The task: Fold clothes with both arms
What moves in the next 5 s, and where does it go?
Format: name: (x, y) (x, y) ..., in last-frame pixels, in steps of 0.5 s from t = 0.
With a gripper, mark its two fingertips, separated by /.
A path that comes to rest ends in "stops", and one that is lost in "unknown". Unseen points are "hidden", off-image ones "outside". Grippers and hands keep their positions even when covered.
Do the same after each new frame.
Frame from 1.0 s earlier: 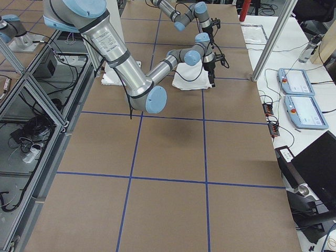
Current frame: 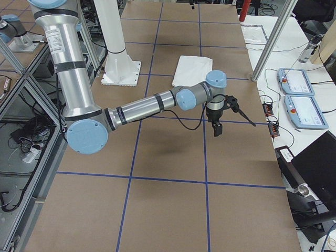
robot's left gripper: (196, 5)/(193, 10) (191, 0)/(190, 5) outside/(185, 3) outside/(181, 2) outside/(179, 1) outside stops
robot's right gripper: (210, 124)/(216, 137) (187, 159)/(192, 176) (179, 159)/(182, 178) (173, 165)/(176, 184) (171, 168)/(174, 187) (171, 169)/(174, 187) (171, 168)/(174, 187) (172, 168)/(174, 187) (171, 167)/(173, 186) stops

